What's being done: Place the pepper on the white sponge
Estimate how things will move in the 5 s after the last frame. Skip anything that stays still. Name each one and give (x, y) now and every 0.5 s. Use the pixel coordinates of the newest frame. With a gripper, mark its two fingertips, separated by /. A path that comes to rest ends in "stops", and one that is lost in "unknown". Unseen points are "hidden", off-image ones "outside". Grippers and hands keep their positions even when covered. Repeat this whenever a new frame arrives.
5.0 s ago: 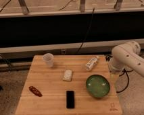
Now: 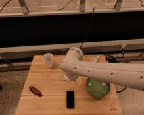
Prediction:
robot's right gripper: (78, 86)/(64, 75) (72, 87)/(57, 77) (66, 88)/(51, 79) (61, 89)/(46, 81) (57, 89)/(41, 82) (53, 89)/(37, 84) (49, 90)/(32, 86) (47, 91)/(30, 89) (45, 93)/(27, 92) (45, 95)/(28, 95) (46, 97)/(29, 98)

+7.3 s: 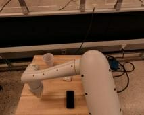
robot's right gripper: (40, 99)/(38, 99) (41, 95)/(40, 95) (47, 91)/(45, 91) (46, 93)/(41, 93) (44, 93)/(40, 94) (47, 89)/(45, 89) (48, 91)/(44, 91) (48, 91)/(42, 92) (46, 91)/(43, 92) (49, 90)/(45, 92) (51, 90)/(48, 91)

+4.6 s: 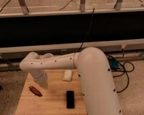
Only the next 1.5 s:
robot's right gripper: (49, 90)/(45, 92) (51, 90)/(48, 91) (52, 89)/(42, 93) (47, 89)/(30, 98)

